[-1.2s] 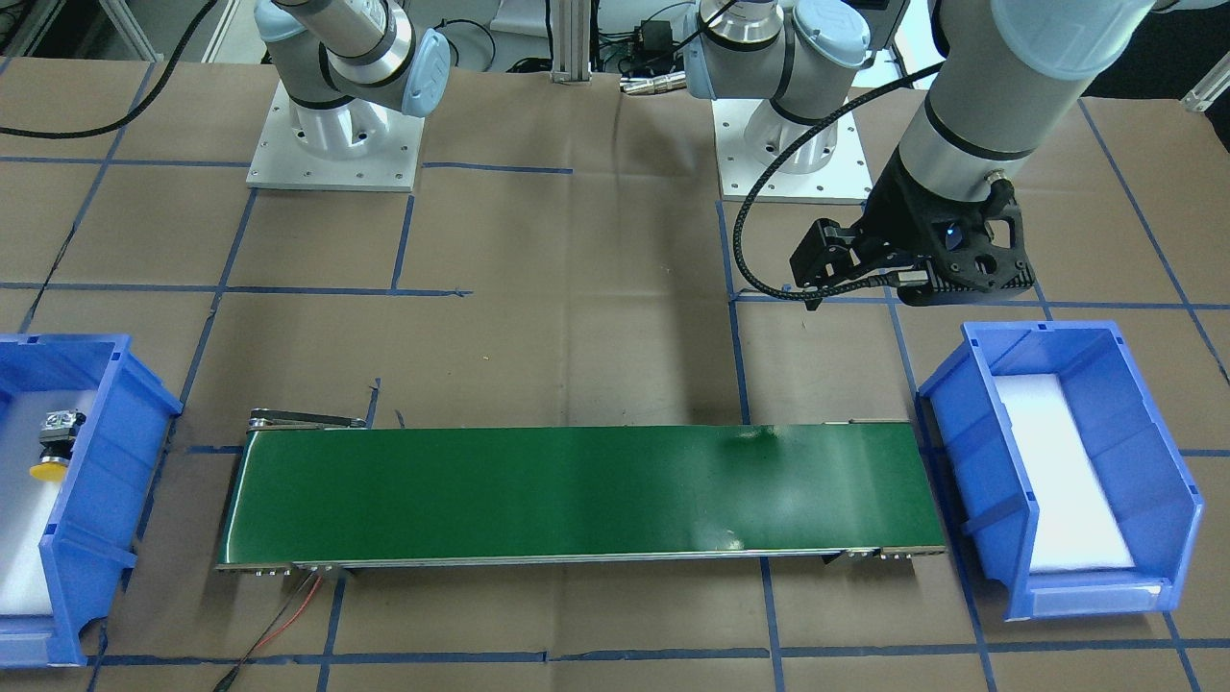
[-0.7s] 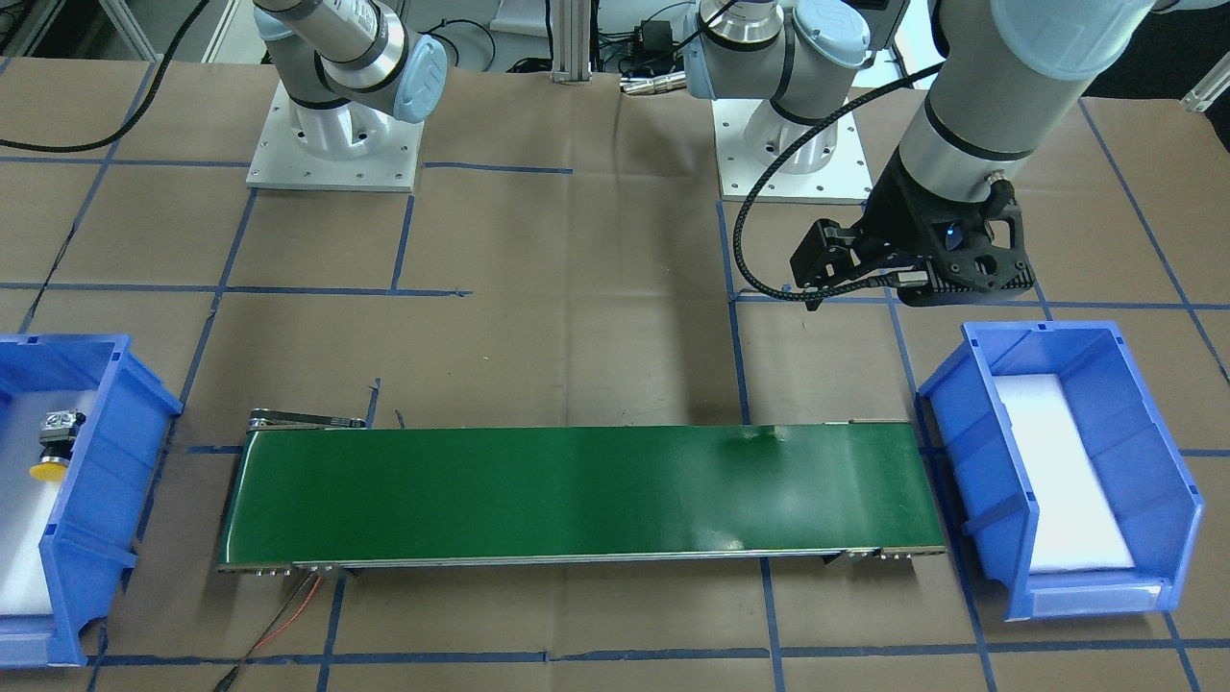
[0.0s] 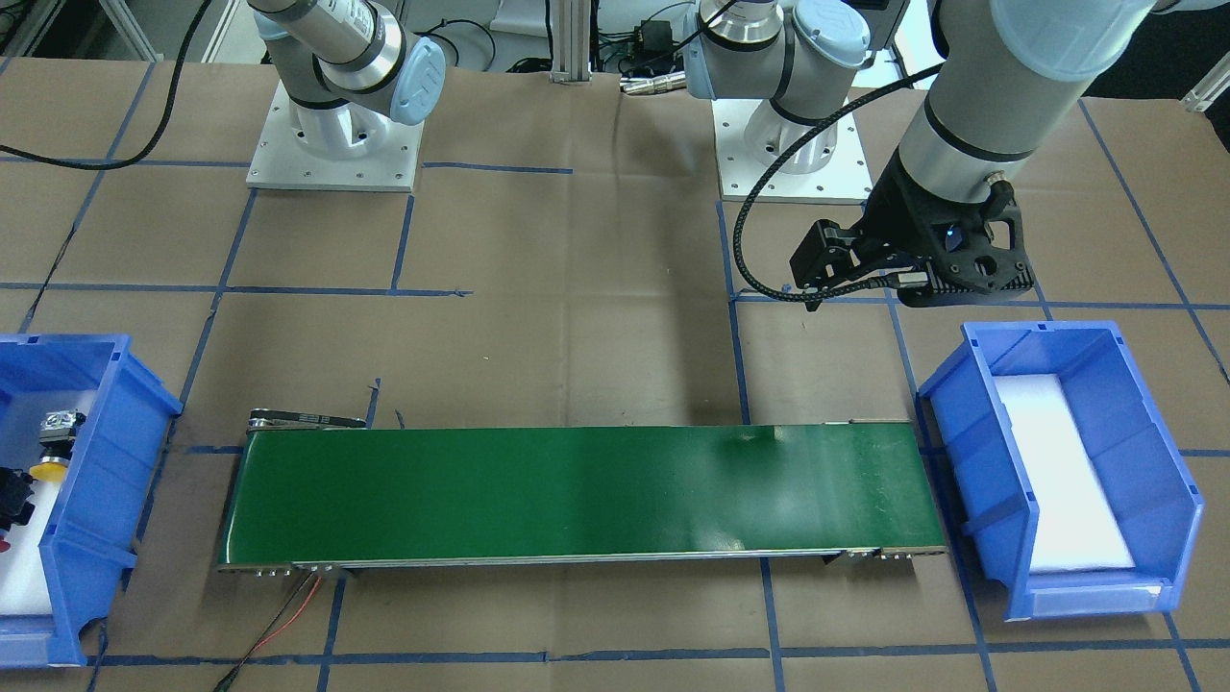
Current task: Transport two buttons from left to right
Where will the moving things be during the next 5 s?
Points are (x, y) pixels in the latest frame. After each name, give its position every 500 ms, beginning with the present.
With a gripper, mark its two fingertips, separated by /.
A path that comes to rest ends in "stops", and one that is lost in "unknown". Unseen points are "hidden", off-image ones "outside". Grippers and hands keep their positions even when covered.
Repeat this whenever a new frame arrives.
robot's right gripper: (30, 520)/outside (46, 525)/(8, 524) (44, 530)/(7, 529) (46, 529)/outside (13, 508)/outside (50, 423)/outside (218, 313)/(105, 322) (353, 267)/(250, 261) (375, 254)/(279, 248) (373, 253)/(277, 247) (355, 251)/(253, 242)

